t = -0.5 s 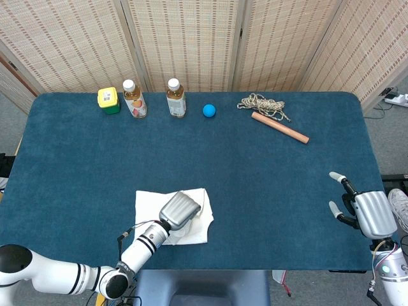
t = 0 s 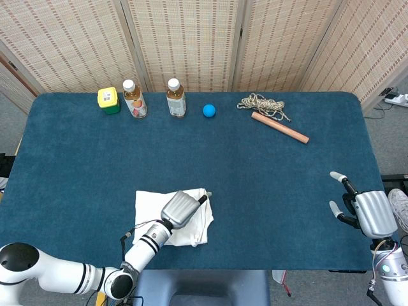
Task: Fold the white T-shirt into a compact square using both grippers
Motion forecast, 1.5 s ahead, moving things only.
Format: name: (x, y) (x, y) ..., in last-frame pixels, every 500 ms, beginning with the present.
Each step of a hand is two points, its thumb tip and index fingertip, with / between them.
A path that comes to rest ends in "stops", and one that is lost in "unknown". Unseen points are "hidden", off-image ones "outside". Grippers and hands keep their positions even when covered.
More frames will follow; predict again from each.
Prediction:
left robot hand: (193, 218)/(210, 194) (187, 217)/(208, 188) (165, 214)/(180, 182) (110, 202)/(115, 178)
right robot hand: (331, 203)/(331, 173) (333, 202)/(333, 173) (328, 207)/(324, 183) (333, 205)/(328, 193)

